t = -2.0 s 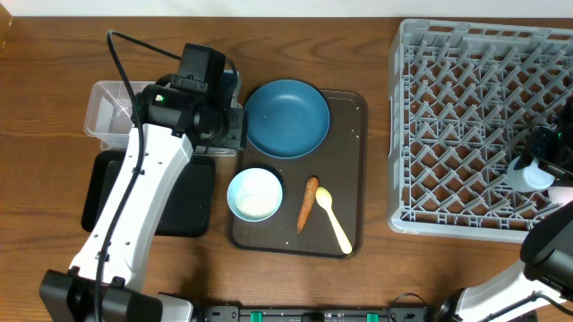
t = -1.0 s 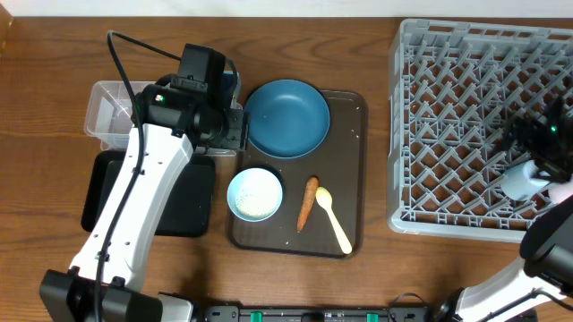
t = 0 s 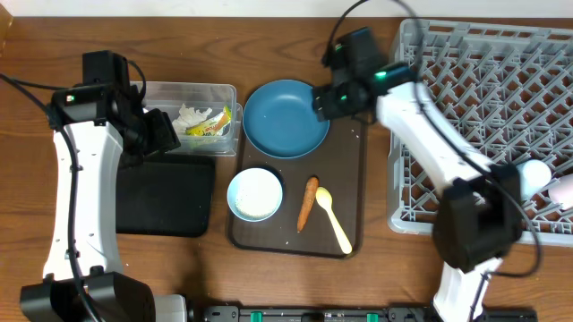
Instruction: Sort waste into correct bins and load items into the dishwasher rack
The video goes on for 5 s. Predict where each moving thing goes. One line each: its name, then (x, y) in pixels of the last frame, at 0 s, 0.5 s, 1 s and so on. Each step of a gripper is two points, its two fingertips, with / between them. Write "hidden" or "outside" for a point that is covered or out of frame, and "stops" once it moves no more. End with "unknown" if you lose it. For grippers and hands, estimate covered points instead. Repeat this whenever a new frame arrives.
dark blue plate: (286, 118) (287, 119) (293, 123) (326, 93) (365, 51) hidden hidden hidden hidden (525, 82) (525, 82)
robot's right gripper: (314, 108)/(342, 101) (322, 126)/(332, 125) (335, 121)/(335, 121) (354, 103)/(354, 103) (499, 31)/(499, 31) outside outside outside (534, 76)/(569, 68) (508, 74)/(562, 67) (419, 72)/(467, 63)

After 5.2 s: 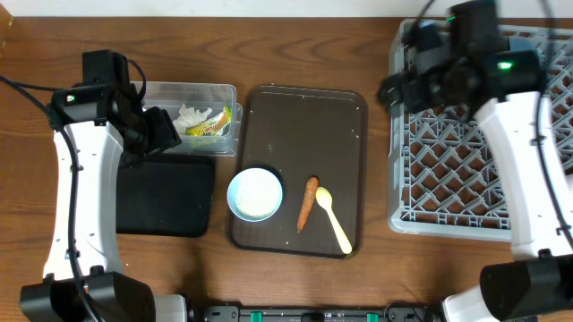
robot's right gripper: (376, 101)/(416, 88) (319, 197)/(350, 177) (316, 210)/(344, 191) (318, 207)/(341, 192) (322, 200)/(338, 190) (323, 204)/(344, 195) (329, 205)/(345, 200) (330, 203)/(341, 199) (320, 200)/(338, 193) (321, 197)/(338, 190) (326, 194)/(336, 190)

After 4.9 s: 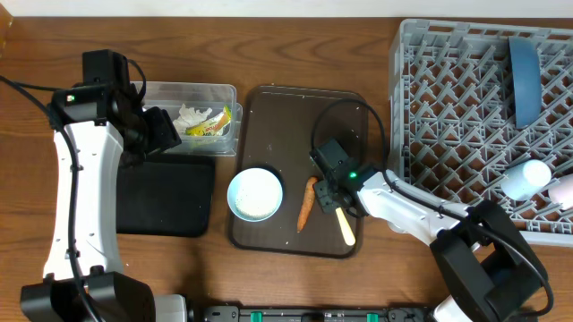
light blue cup: (526, 180) (526, 180) (526, 180) (526, 180) (526, 180) (526, 180) (526, 180) (532, 178) (547, 176) (552, 178) (552, 178)
dark blue plate: (525, 82) (525, 82) (525, 82) (525, 82) (525, 82) (525, 82) (525, 82) (525, 82) (524, 84) (511, 92) (509, 94)
yellow spoon: (339, 213) (342, 217) (352, 202) (385, 165) (377, 155) stops
grey dishwasher rack: (485, 131) (485, 131) (485, 131) (485, 131) (485, 131) (485, 131) (486, 131) (489, 132) (497, 133) stops
robot's right gripper: (325, 194)/(337, 190) (327, 195)/(337, 191) (335, 177)/(345, 174) (393, 136)/(402, 136) (418, 144)/(420, 144) (376, 138)/(392, 137) (363, 163)/(379, 163) (376, 169)/(393, 170) (398, 158)/(414, 160) (371, 157)/(391, 158) (370, 158)/(388, 160)

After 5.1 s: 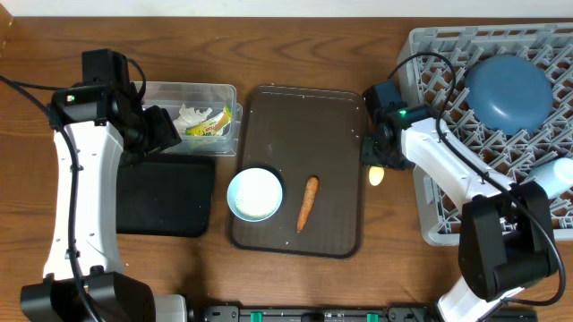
yellow spoon: (380, 155) (378, 155) (378, 156) (378, 156) (378, 156) (378, 156) (379, 150) (389, 144) (422, 146) (441, 154) (431, 157)
robot's right gripper: (371, 158)/(388, 161) (370, 166)/(390, 169) (371, 170)/(388, 173) (369, 172)/(386, 175) (369, 174)/(386, 176) (372, 175)/(383, 176) (373, 180)/(383, 181) (384, 165)/(395, 165) (431, 165)/(442, 166) (437, 172)/(452, 174) (432, 169)/(450, 170)

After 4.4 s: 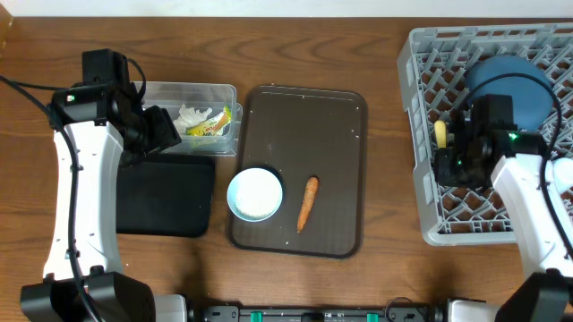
light blue cup: (552, 178) (547, 179) (543, 179) stops
yellow spoon: (443, 153) (433, 156) (424, 158) stops
robot's left gripper: (146, 154)/(174, 139) (146, 154)/(174, 139) (146, 154)/(174, 139) (146, 154)/(174, 139) (146, 154)/(174, 139) (145, 154)/(175, 139) (167, 151)/(198, 139) (231, 162)/(263, 159) (262, 181)/(293, 180) (269, 187)/(294, 187) (276, 186)/(290, 186)
robot's right gripper: (439, 174)/(450, 175) (433, 169)/(453, 171) (416, 167)/(433, 168) (402, 168)/(420, 169) (396, 170)/(414, 169) (395, 170)/(415, 169) (400, 142)/(424, 140) (402, 150)/(442, 149) stops

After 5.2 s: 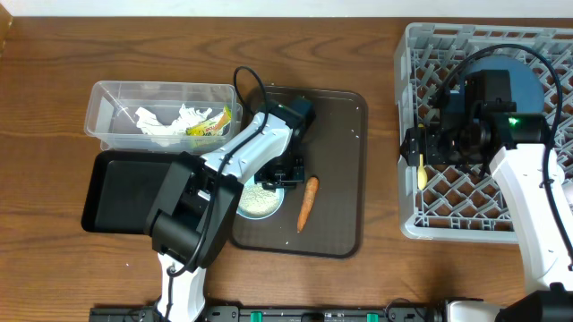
light blue bowl: (257, 192) (253, 186) (237, 176) (201, 169) (170, 174) (168, 161) (167, 159) (166, 158) (164, 157) (187, 156) (245, 158)
white rice: (257, 196) (254, 190) (238, 182) (200, 175) (168, 182) (161, 203) (166, 201) stops
robot's left gripper: (277, 191)/(285, 191) (280, 192)/(281, 192) (273, 179)/(274, 179) (217, 154)/(218, 154) (182, 160)/(182, 160) (171, 153)/(171, 152) (169, 151)/(169, 150) (168, 152)/(168, 151) (165, 147)/(165, 147) (172, 151)/(172, 150) (261, 152)/(261, 152)

